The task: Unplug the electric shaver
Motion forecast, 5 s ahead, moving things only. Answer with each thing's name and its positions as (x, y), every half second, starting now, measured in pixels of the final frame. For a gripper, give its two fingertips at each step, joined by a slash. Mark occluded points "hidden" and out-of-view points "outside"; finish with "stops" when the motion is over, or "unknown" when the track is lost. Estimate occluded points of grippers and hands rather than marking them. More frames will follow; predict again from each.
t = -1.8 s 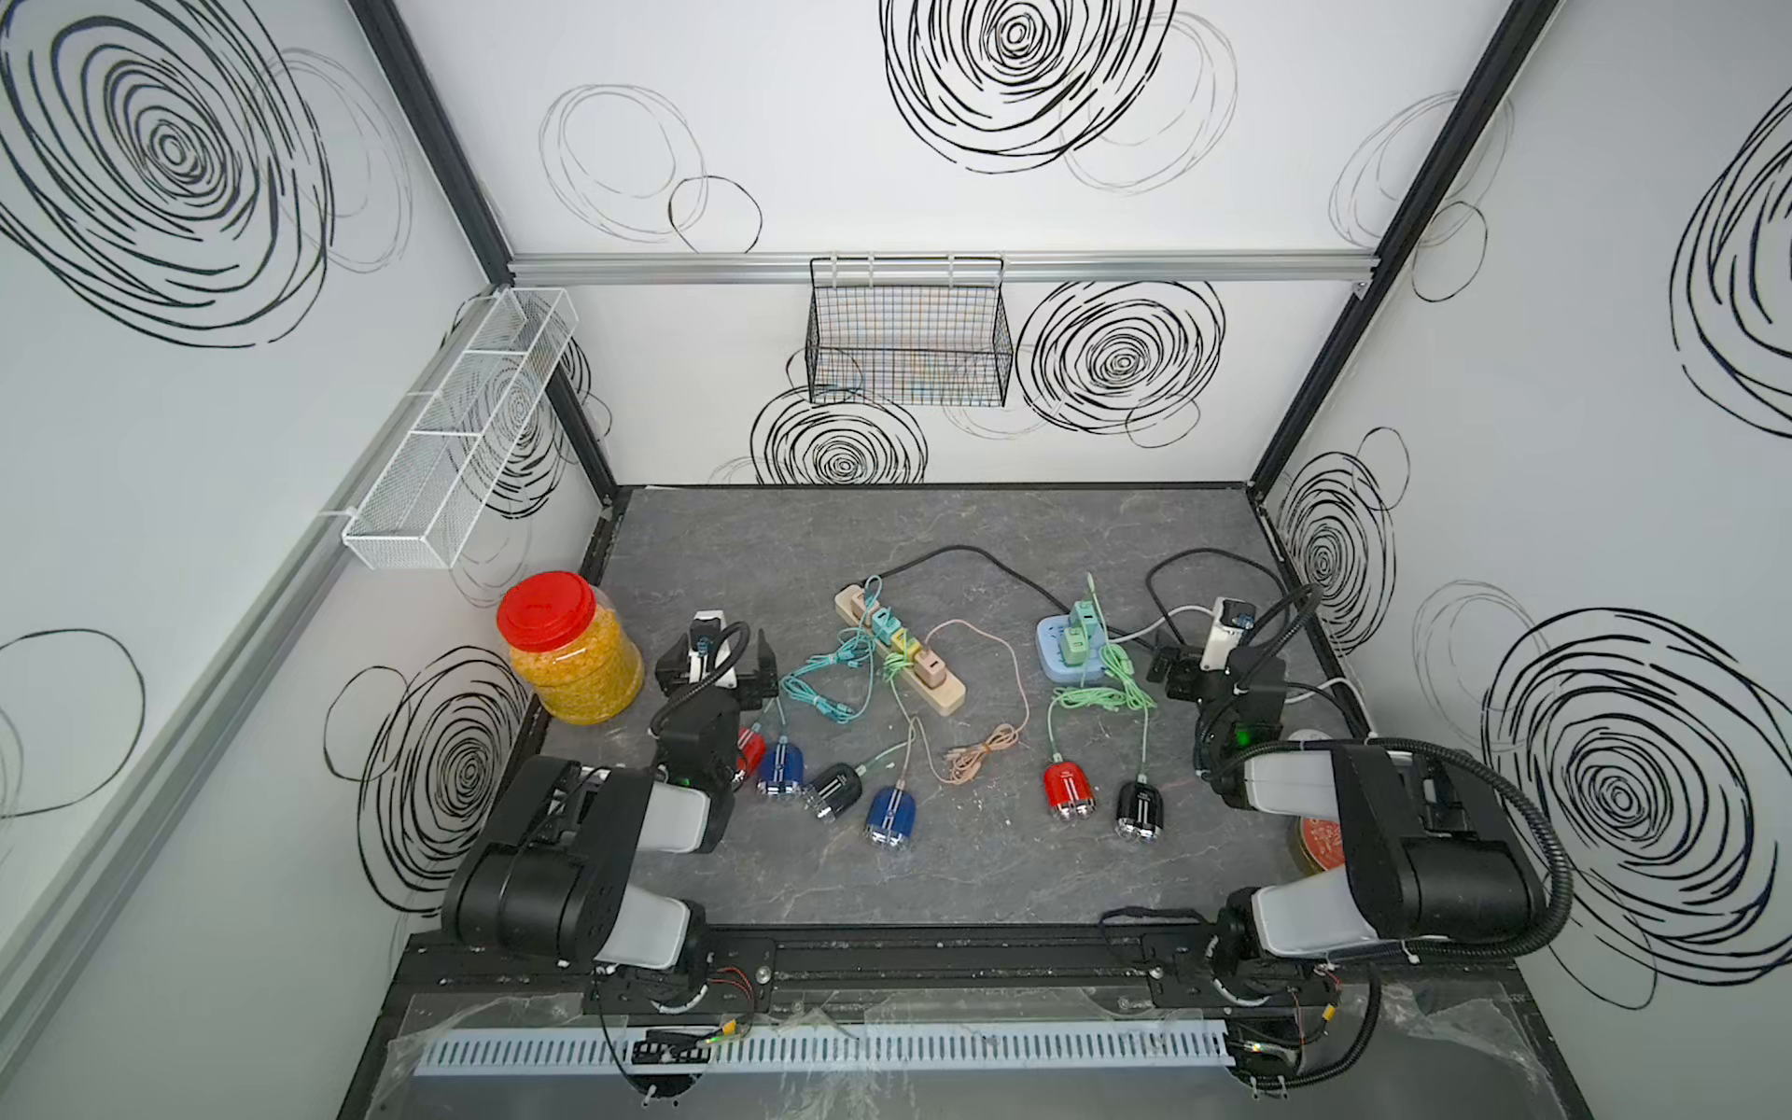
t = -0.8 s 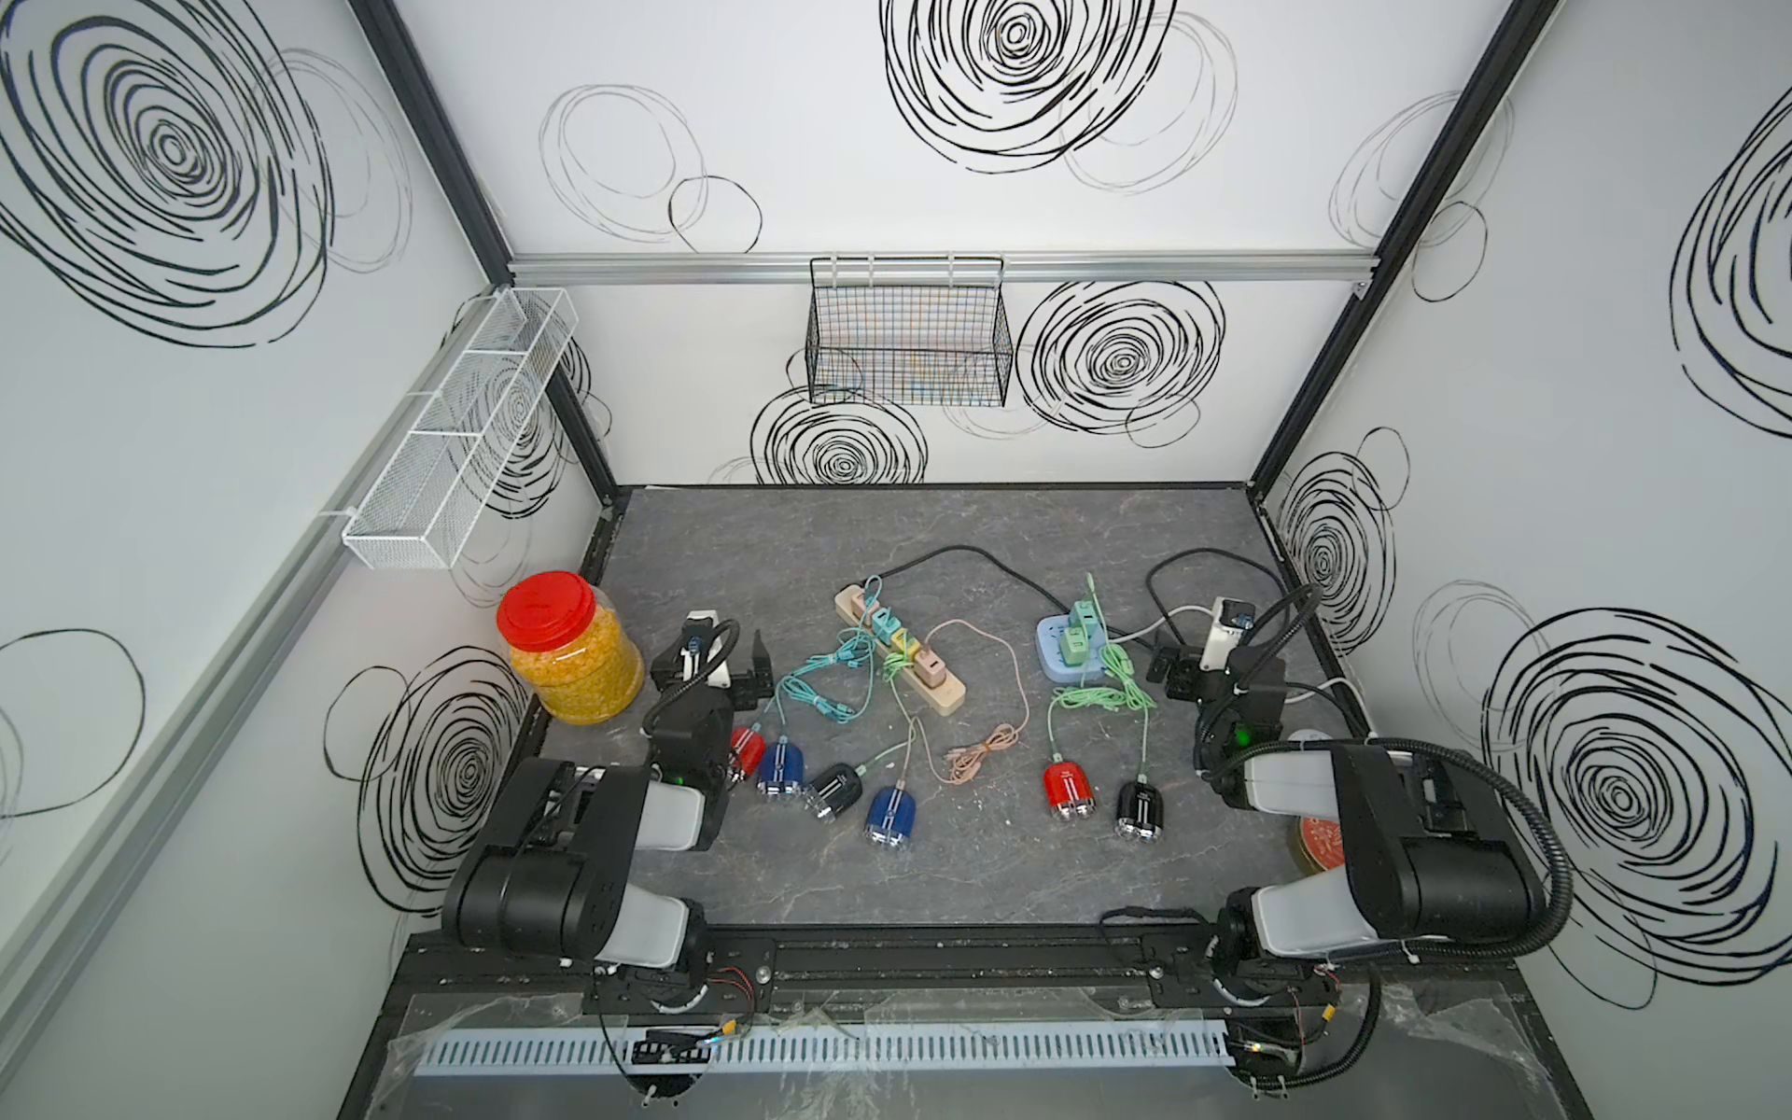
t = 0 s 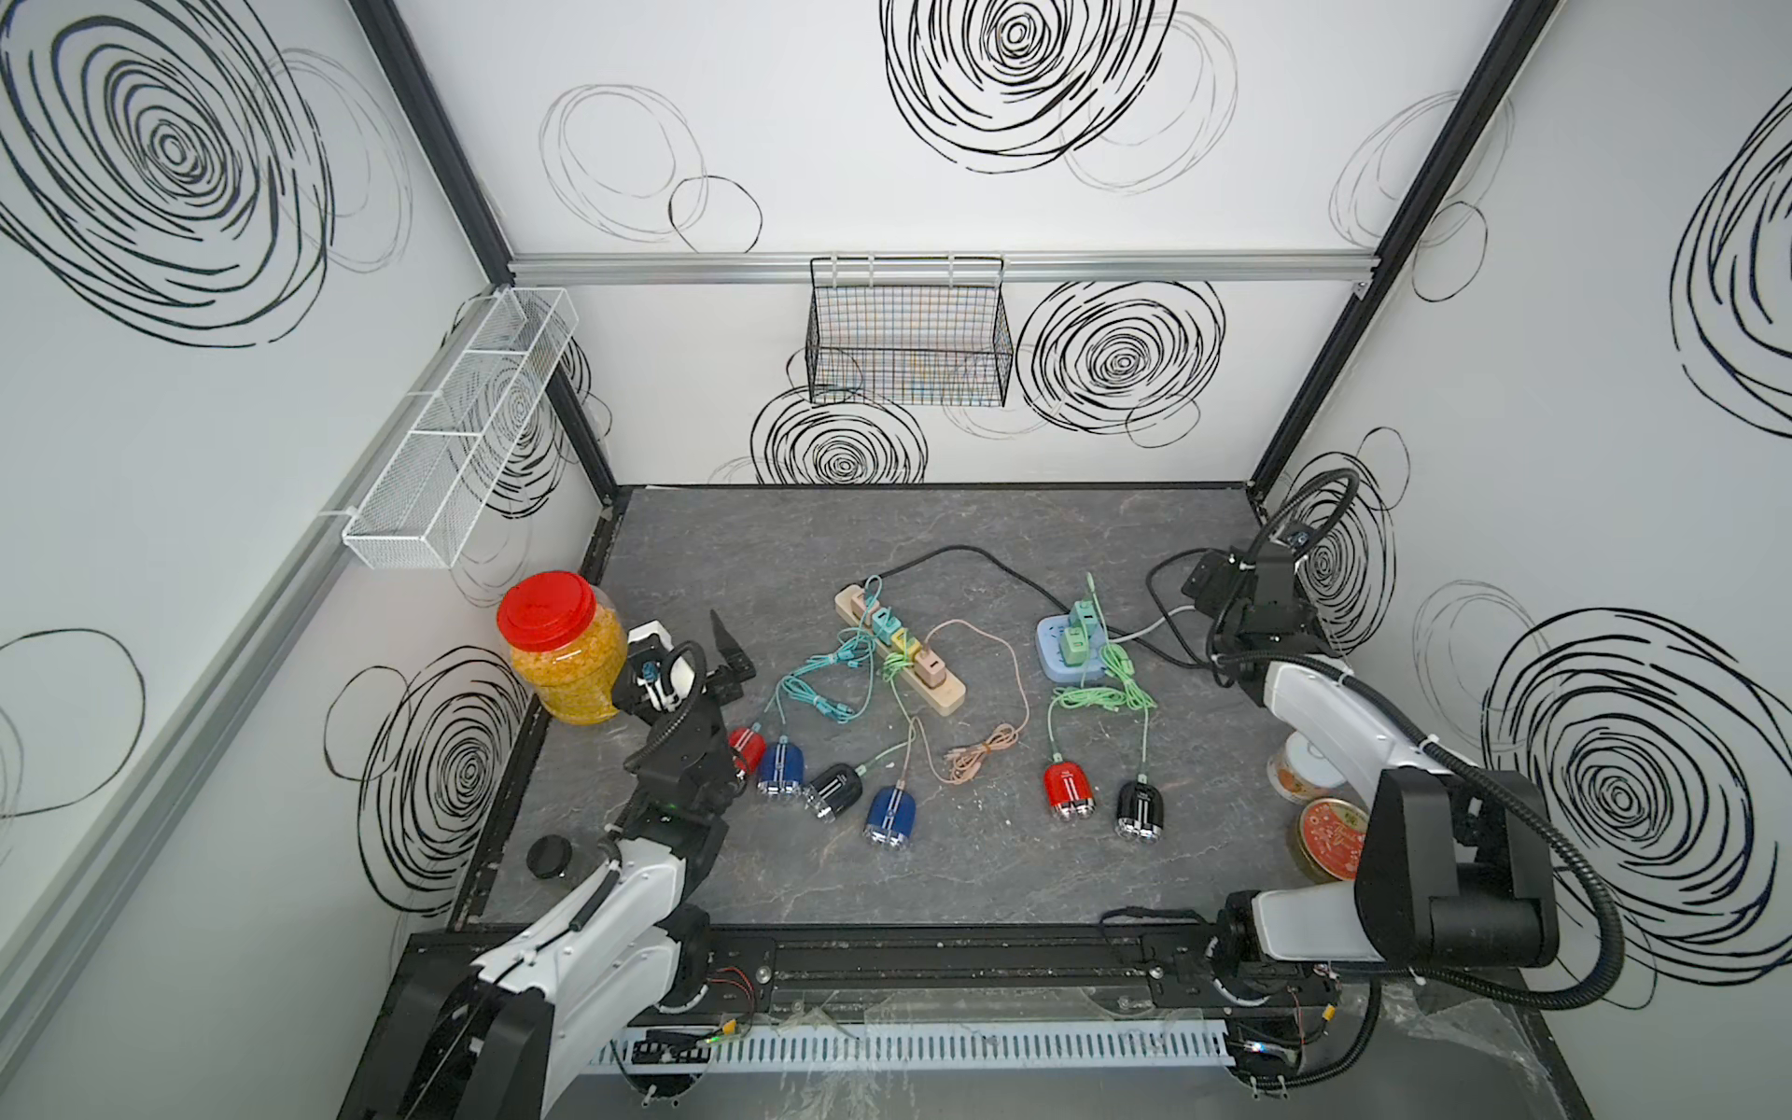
left gripper: (630, 644)/(711, 610) (692, 627)/(784, 602) (787, 686)/(879, 669) (821, 736)/(893, 727) (853, 780)/(911, 781) (870, 802)/(920, 809) (871, 801)/(918, 810) (867, 793)/(913, 803) stops
right gripper: (1184, 588)/(1207, 560) (1106, 616)/(1123, 580) (1089, 675)/(1098, 636) (1025, 703)/(1024, 666) (993, 716)/(987, 679) (992, 722)/(986, 685) (990, 726)/(985, 692) (984, 729)/(978, 697) (977, 731)/(972, 703) (918, 735)/(914, 721) (893, 742)/(890, 732)

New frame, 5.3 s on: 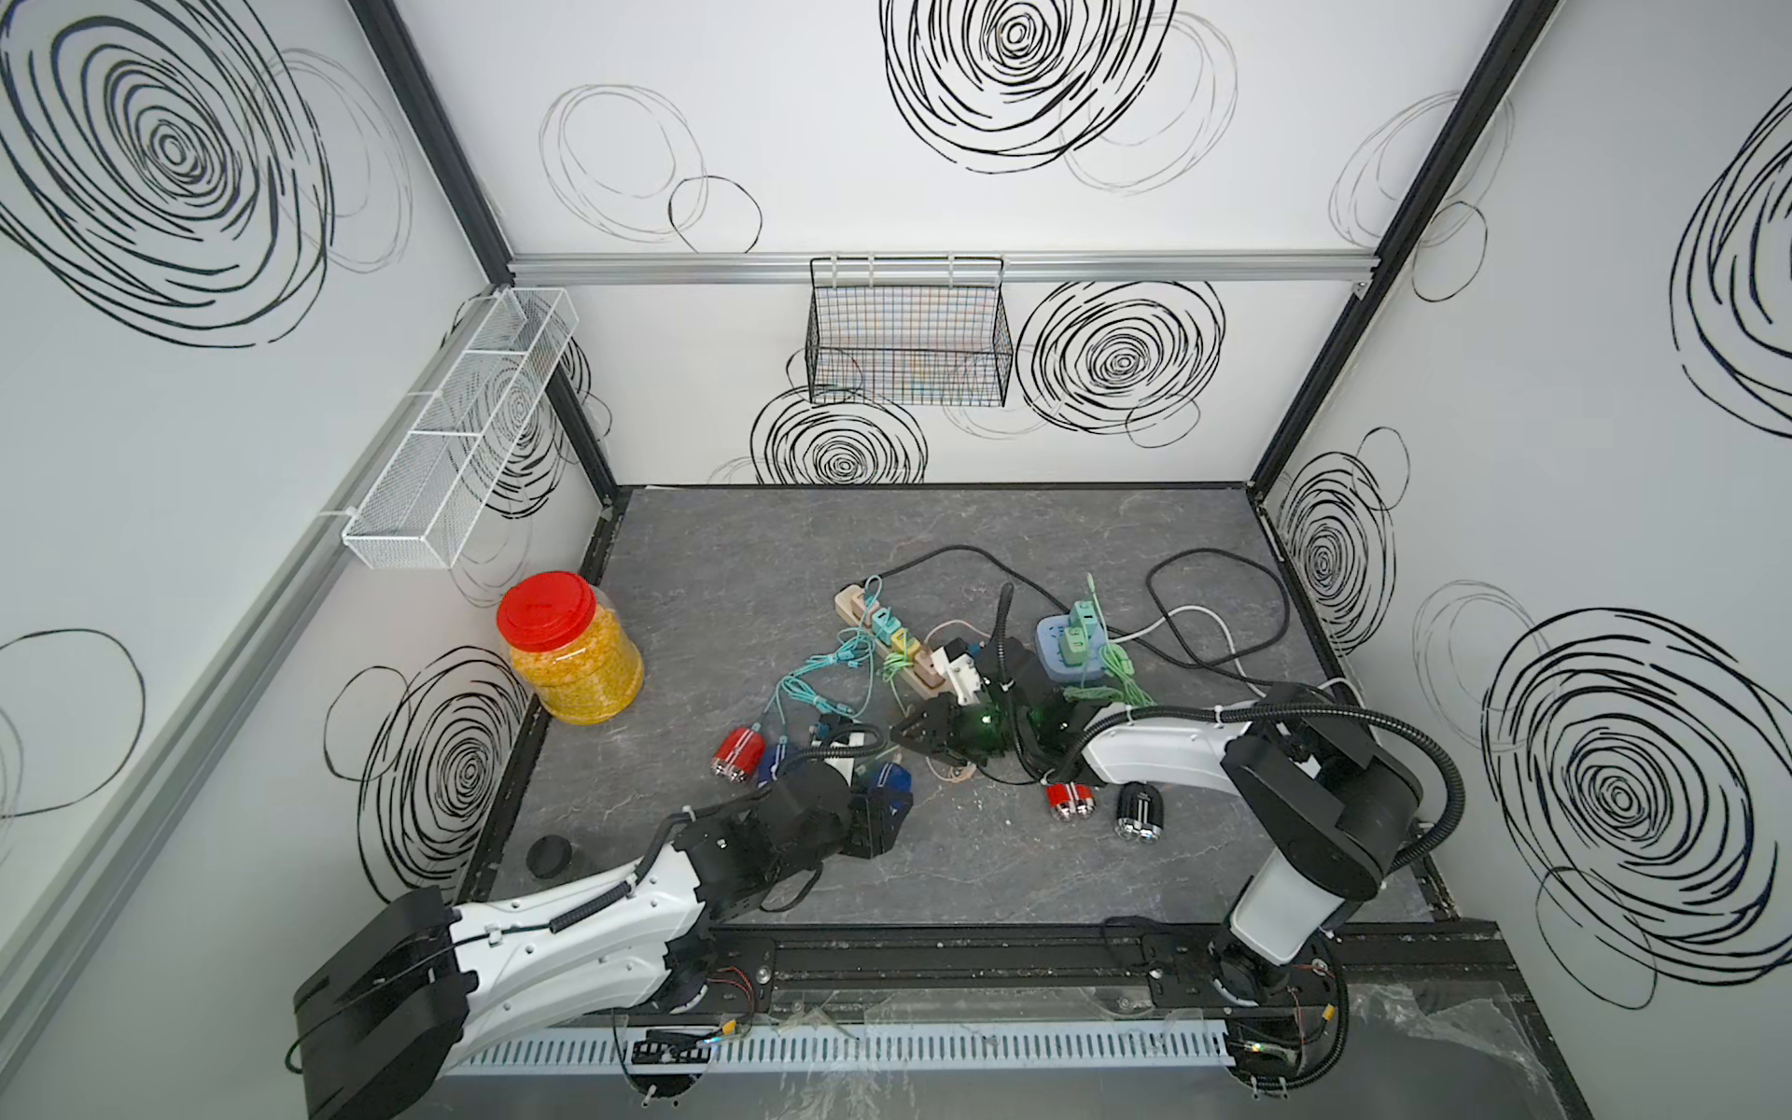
left gripper: (865, 787)/(910, 801) (867, 790)/(913, 804) (869, 793)/(916, 807) (872, 796)/(919, 810) (874, 798)/(922, 811) (876, 801)/(924, 812) (879, 802)/(929, 814) (879, 806)/(935, 820) (862, 758)/(910, 774) (842, 706)/(879, 725) (821, 647)/(838, 675)
right gripper: (893, 742)/(890, 734) (906, 734)/(903, 725) (919, 727)/(916, 716) (939, 736)/(936, 726) (968, 771)/(965, 762) (997, 806)/(994, 798) (1003, 815)/(1002, 802) (997, 809)/(1002, 784) (989, 764)/(988, 739) (977, 726)/(971, 699) (951, 714)/(944, 683)

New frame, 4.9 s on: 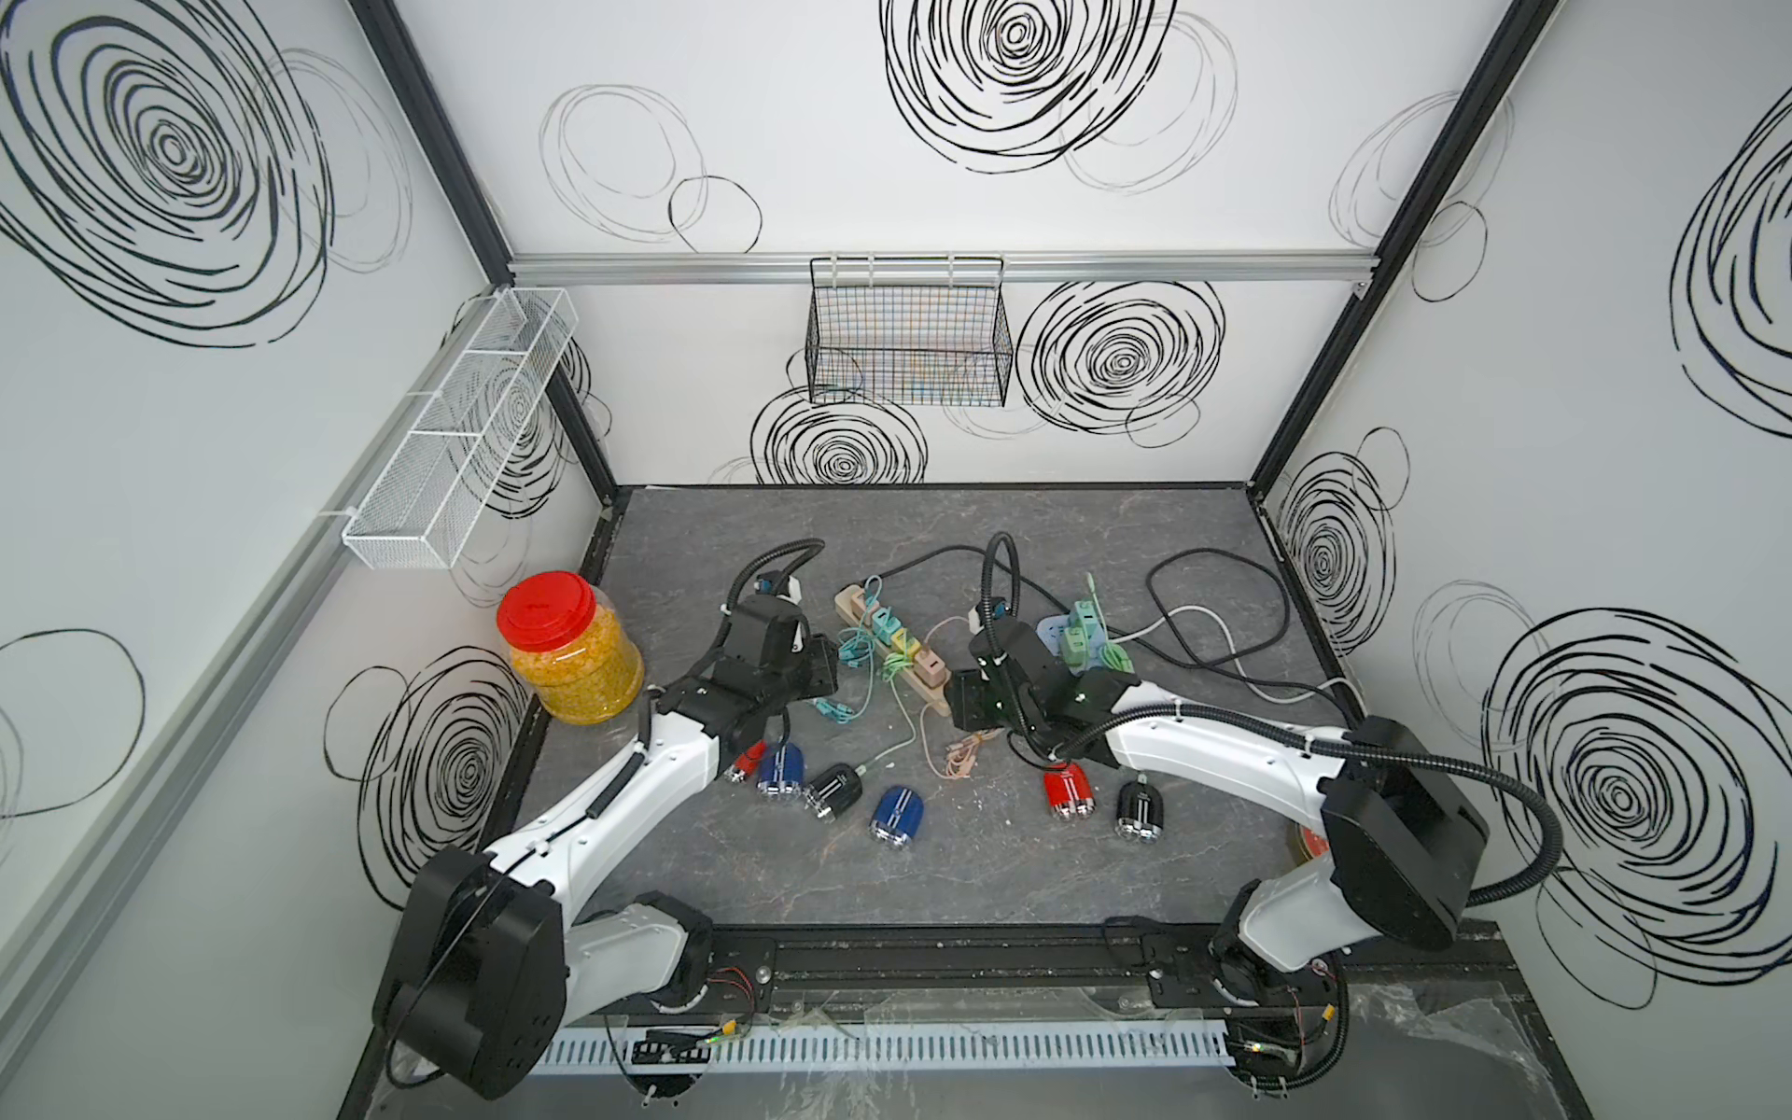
left gripper: (818, 650)/(834, 678) (837, 638)/(854, 666) (860, 624)/(876, 658) (879, 616)/(896, 650) (890, 616)/(896, 652) stops
right gripper: (955, 717)/(946, 686) (938, 703)/(932, 672) (927, 694)/(924, 664) (921, 686)/(930, 658) (918, 680)/(932, 658) (920, 680)/(934, 658) (922, 680)/(936, 658) (923, 678)/(937, 656) (921, 669)/(937, 647) (934, 670)/(945, 647) (956, 680)/(970, 657)

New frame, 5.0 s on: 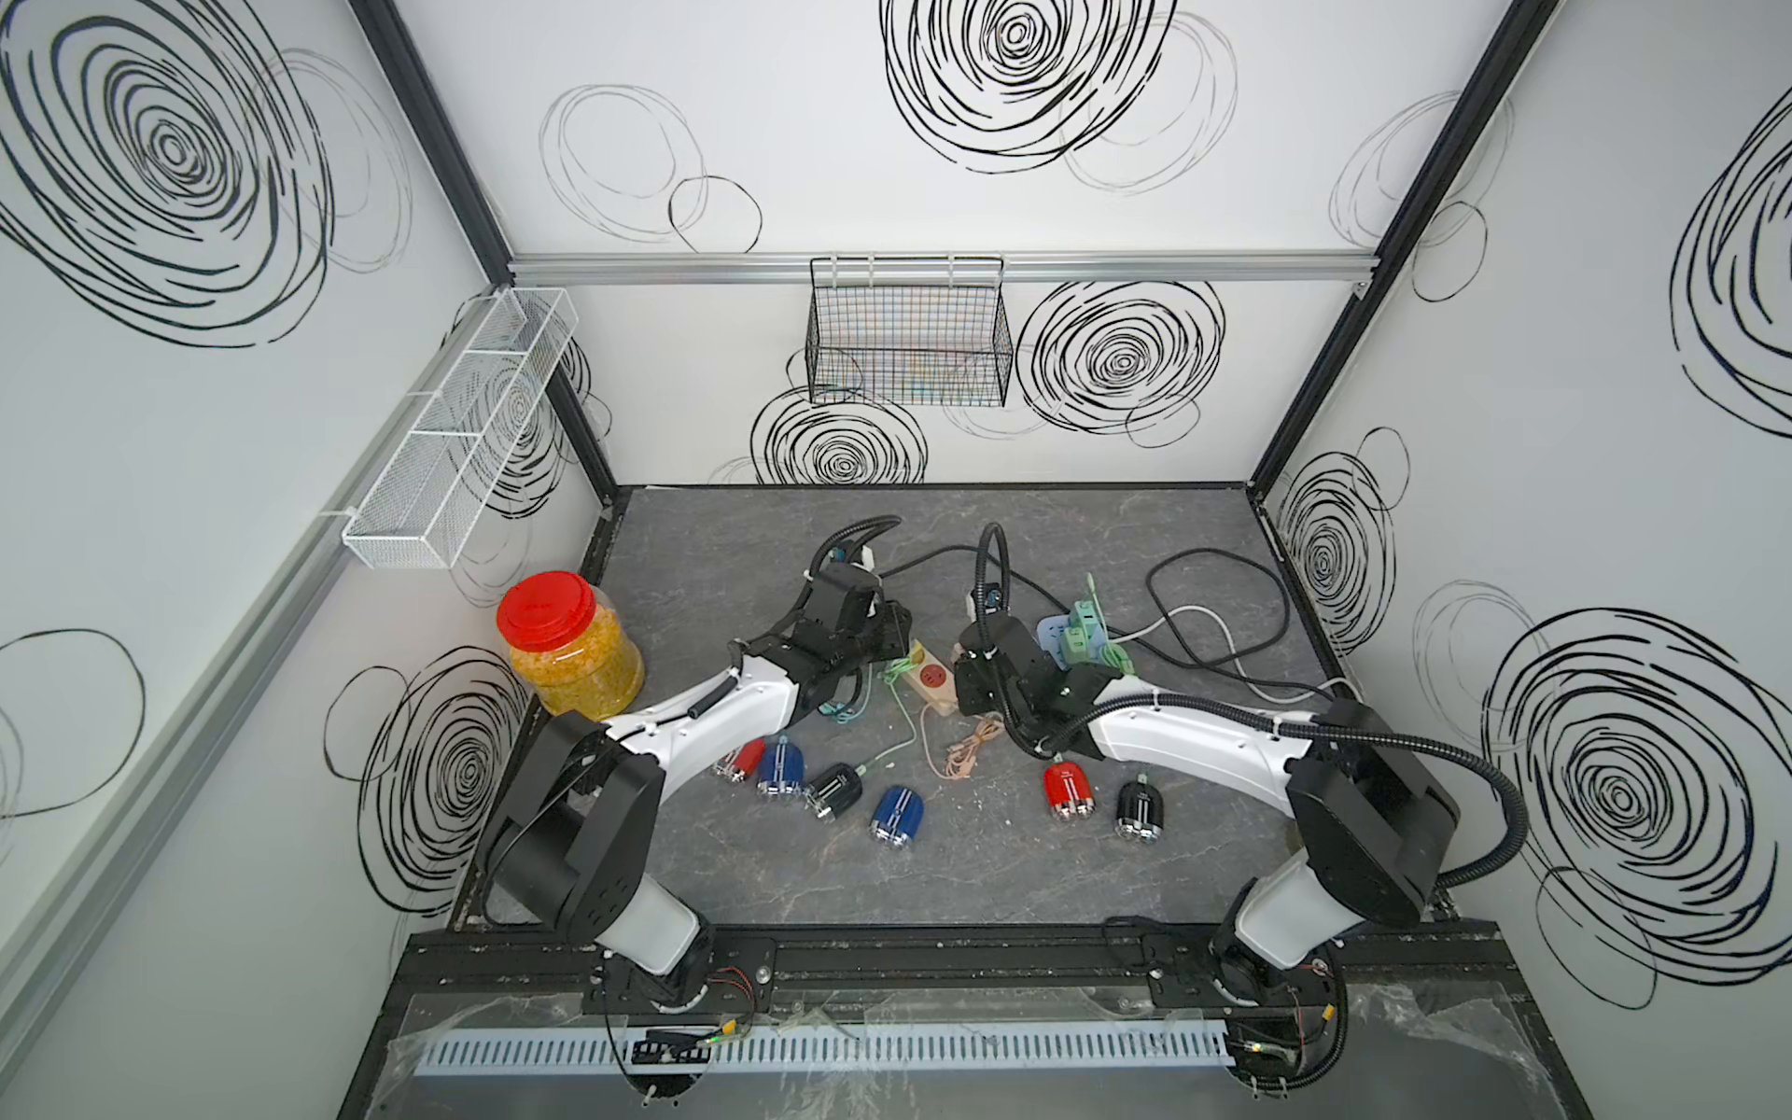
pink charger plug: (960, 661) hidden (988, 728) (990, 718) (973, 714) (976, 714) (977, 714) (977, 714) (977, 714) hidden hidden
left gripper: (902, 610)/(899, 650) (890, 616)/(890, 655) (879, 620)/(881, 661) (874, 622)/(876, 664) (866, 627)/(869, 669) (865, 627)/(868, 669) (865, 627)/(868, 669) (860, 625)/(862, 667) (859, 640)/(866, 679) (857, 718)/(885, 742) (845, 768)/(882, 788)
right gripper: (955, 678)/(969, 655) (980, 714)/(988, 689) (986, 733)/(992, 706) (993, 732)/(998, 706) (976, 723)/(987, 700) (981, 727)/(993, 700) (993, 723)/(1004, 692) (972, 698)/(972, 667) (946, 698)/(940, 667) (942, 742)/(936, 713) (949, 743)/(944, 717)

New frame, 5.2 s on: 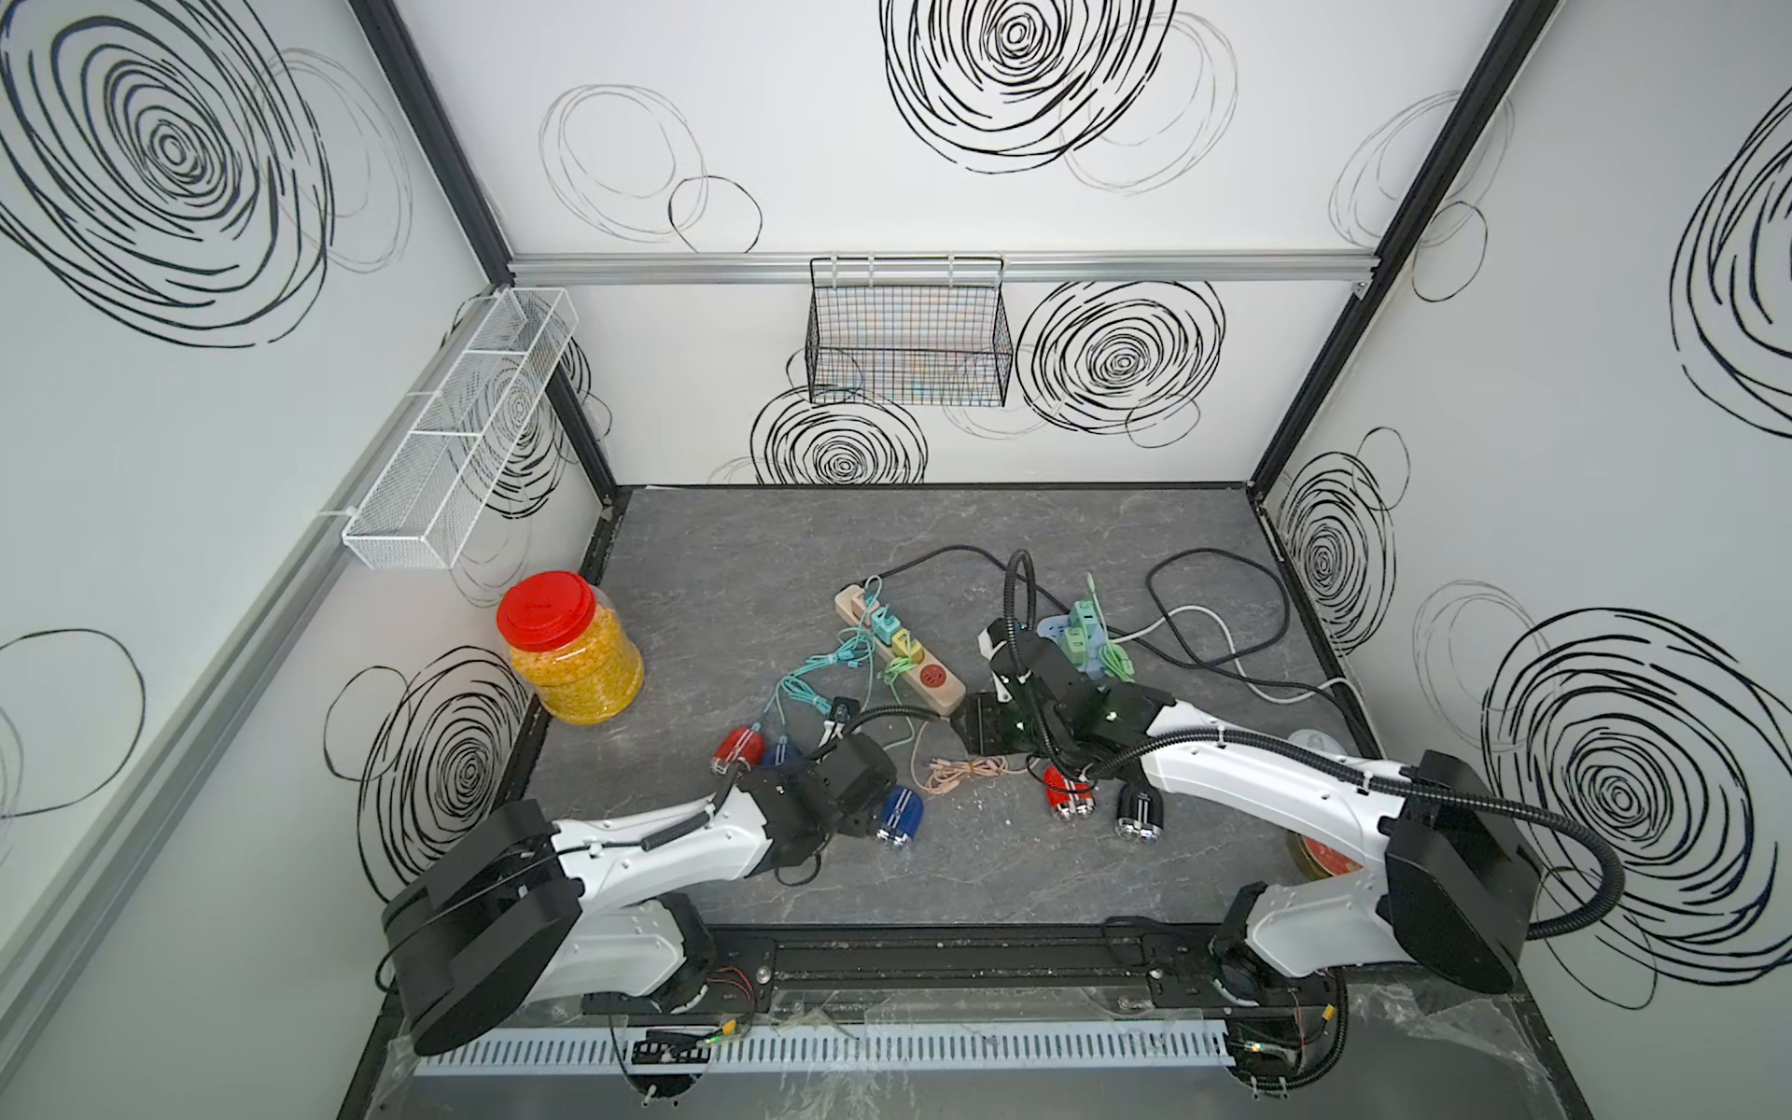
right gripper: (955, 736)/(949, 711) (946, 736)/(941, 714) (935, 736)/(930, 714) (899, 748)/(893, 728) (860, 753)/(857, 734) (846, 753)/(843, 739) (846, 750)/(843, 739) (847, 744)/(844, 735) (867, 729)/(864, 720) (866, 755)/(864, 745) (863, 766)/(860, 748)

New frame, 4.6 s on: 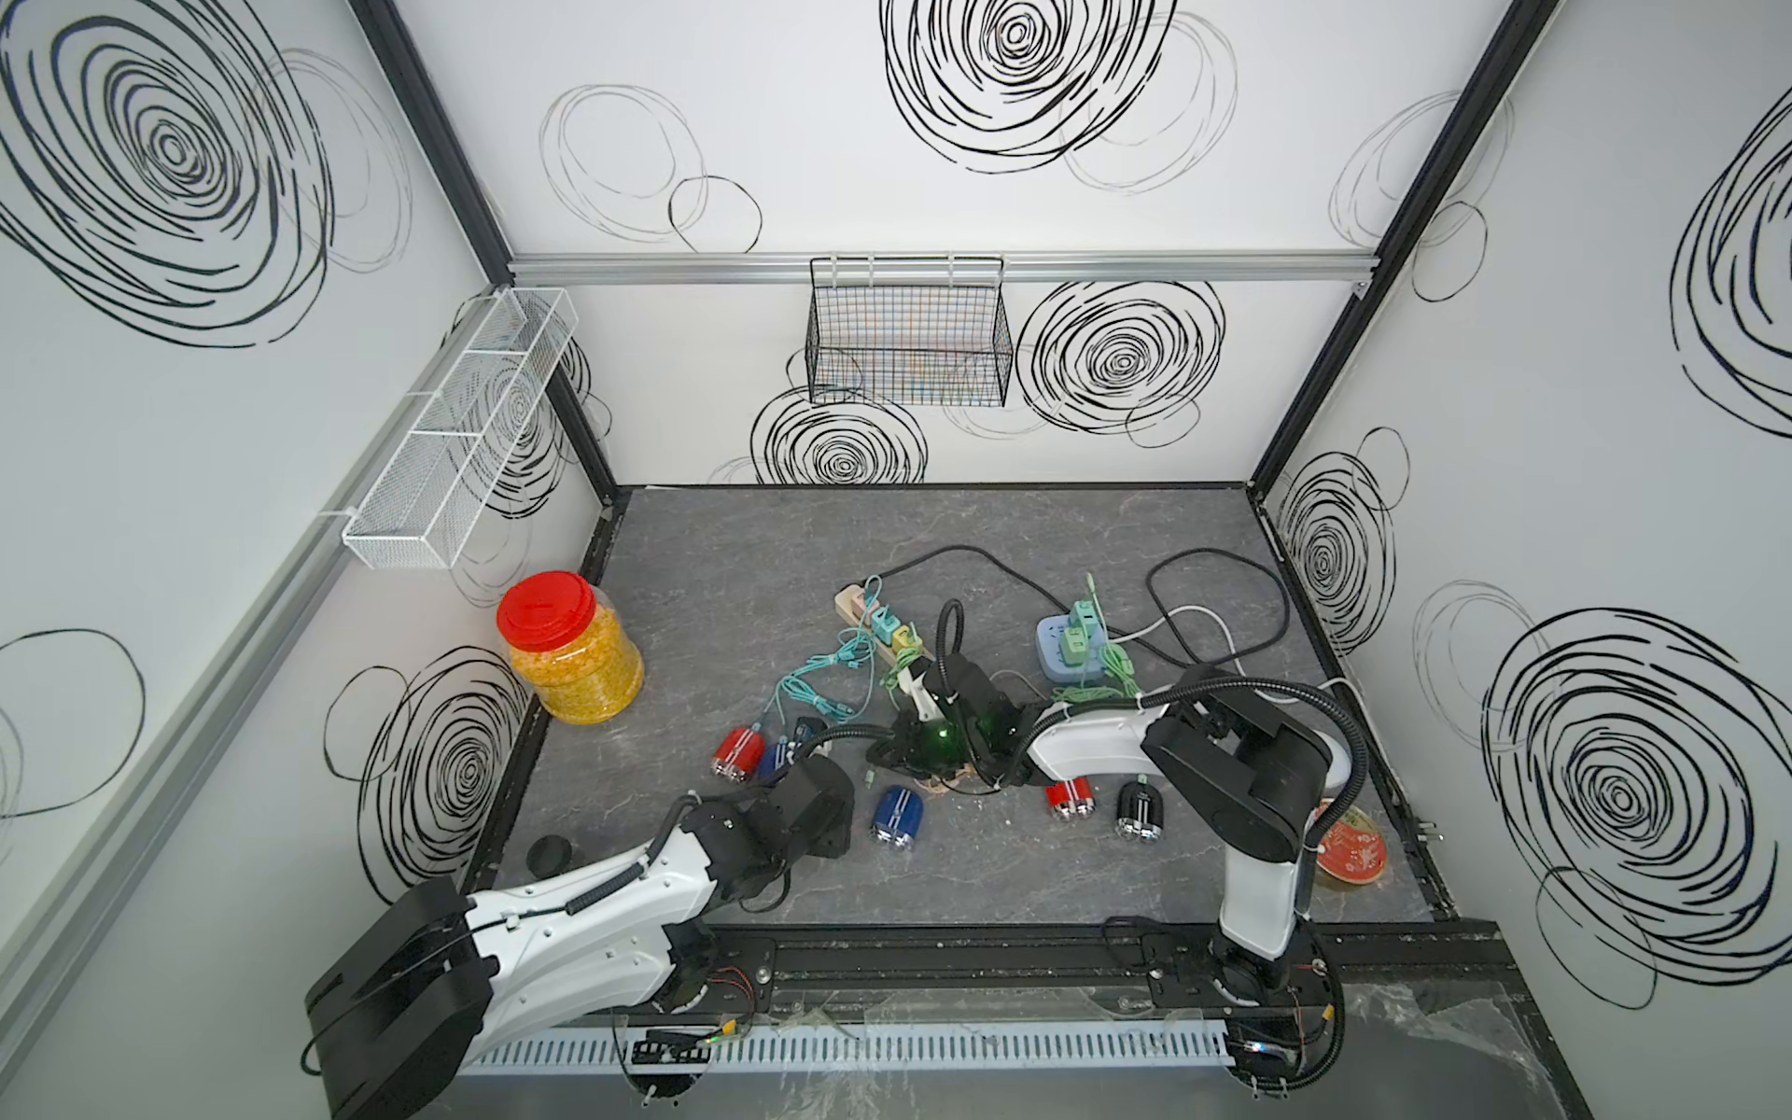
left gripper: (806, 795)/(851, 806) (806, 795)/(854, 806) (806, 792)/(857, 806) (815, 784)/(865, 801) (817, 722)/(858, 739) (824, 657)/(853, 679) (824, 605)/(842, 631) (834, 577)/(836, 604) (852, 573)/(839, 600) stops
right gripper: (865, 762)/(862, 750) (862, 767)/(860, 748) (874, 759)/(871, 736) (913, 748)/(907, 725) (940, 706)/(935, 680) (947, 667)/(943, 638) (918, 641)/(916, 610) (897, 636)/(899, 607) (890, 645)/(902, 619) (888, 652)/(906, 628) (888, 655)/(907, 633)

